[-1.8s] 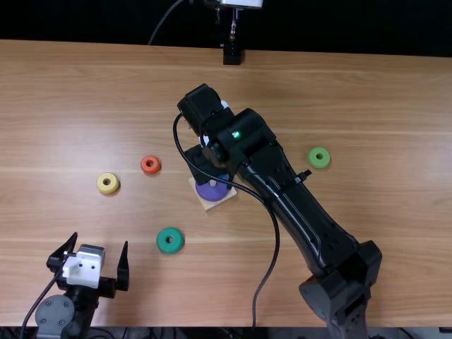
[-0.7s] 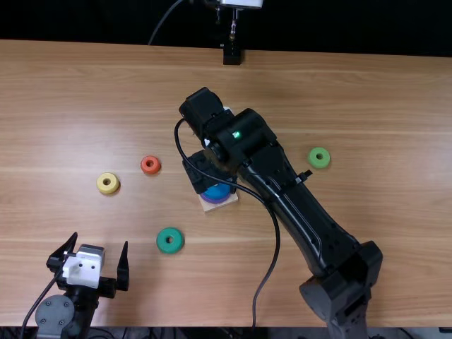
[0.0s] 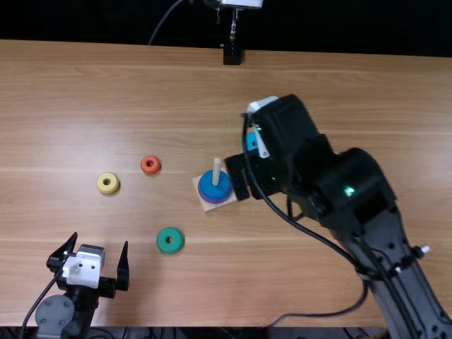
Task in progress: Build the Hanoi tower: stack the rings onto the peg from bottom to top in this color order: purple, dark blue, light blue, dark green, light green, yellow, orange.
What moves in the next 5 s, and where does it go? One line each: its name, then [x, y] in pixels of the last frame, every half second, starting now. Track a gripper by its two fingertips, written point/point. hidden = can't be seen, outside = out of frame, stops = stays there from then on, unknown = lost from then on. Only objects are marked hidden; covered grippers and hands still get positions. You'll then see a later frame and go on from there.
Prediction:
robot's right gripper: [232, 167]/[283, 147] [270, 132]/[322, 123] [252, 129]/[299, 120] [238, 125]/[280, 117] [234, 137]/[274, 129] [234, 140]/[272, 133] [233, 145]/[271, 139] [233, 145]/[270, 139] [235, 147]/[269, 142] [240, 147]/[265, 143] [243, 139]/[269, 135]

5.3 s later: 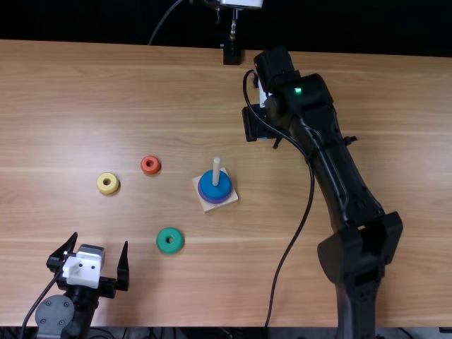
light blue ring: [264, 126] [237, 131] [215, 145] [215, 155] [215, 158] [214, 158] [215, 157] [216, 154] stops
robot's right gripper: [246, 127]/[274, 123] [223, 139]/[253, 128] [200, 158]/[229, 143] [203, 169]/[231, 154] [202, 168]/[231, 153] [201, 169]/[229, 154] [200, 170]/[228, 155] [205, 165]/[233, 151] [205, 162]/[233, 148] stops

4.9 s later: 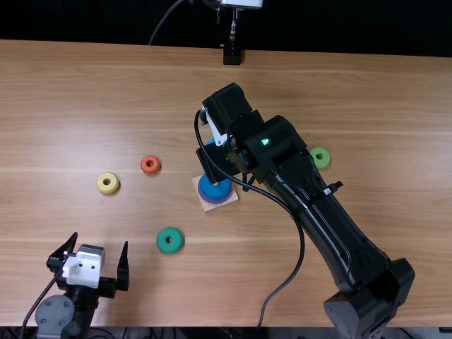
light blue ring: [217, 152] [217, 152] [217, 152] [213, 155] [211, 157] [211, 157] [213, 157] [216, 155] [216, 156] [218, 168] [221, 184]
robot's right gripper: [204, 162]/[232, 148] [204, 162]/[232, 148] [204, 163]/[232, 149] [200, 166]/[228, 151] [198, 169]/[226, 154] [198, 169]/[226, 154] [199, 168]/[227, 154] [205, 165]/[233, 151] [205, 166]/[233, 152] [209, 176]/[235, 162] [206, 180]/[239, 163]

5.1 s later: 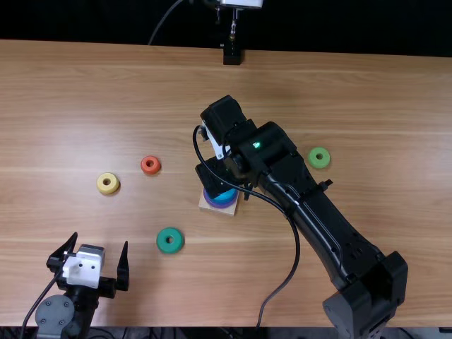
robot's left gripper: [80, 235]/[127, 243] [80, 235]/[127, 243] [80, 235]/[127, 243] [80, 235]/[127, 243] [80, 235]/[127, 243] [80, 235]/[127, 243] [80, 235]/[127, 243] [80, 235]/[127, 243] [80, 235]/[127, 243] [80, 235]/[127, 243] [69, 223]/[119, 230]
robot's right gripper: [206, 180]/[240, 162] [193, 156]/[233, 136] [273, 99]/[330, 87] [366, 150]/[426, 152] [337, 225]/[391, 217] [334, 233]/[384, 231] [325, 236]/[372, 234] stops

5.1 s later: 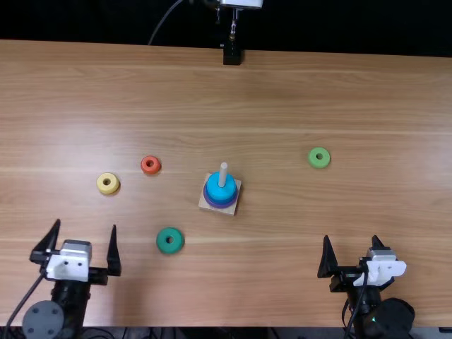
robot's left gripper: [61, 219]/[114, 225] [14, 195]/[80, 194] [90, 181]/[139, 193] [121, 199]/[165, 210] [138, 216]/[179, 231] [141, 231]/[180, 247] [149, 235]/[186, 253] [153, 230]/[190, 248] [150, 236]/[187, 253] [157, 238]/[182, 248] [155, 230]/[181, 238]

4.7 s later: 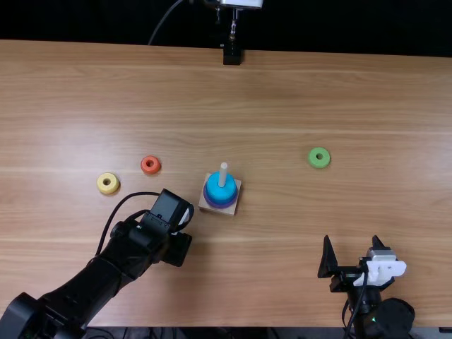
robot's left gripper: [157, 239]/[181, 248] [149, 216]/[176, 222] [145, 191]/[176, 197] [175, 155]/[205, 163] [203, 155]/[231, 166] [209, 160]/[237, 171] [212, 164]/[240, 175] [217, 169]/[252, 183] [211, 171]/[251, 184] [187, 152]/[231, 161] [119, 112]/[169, 116]

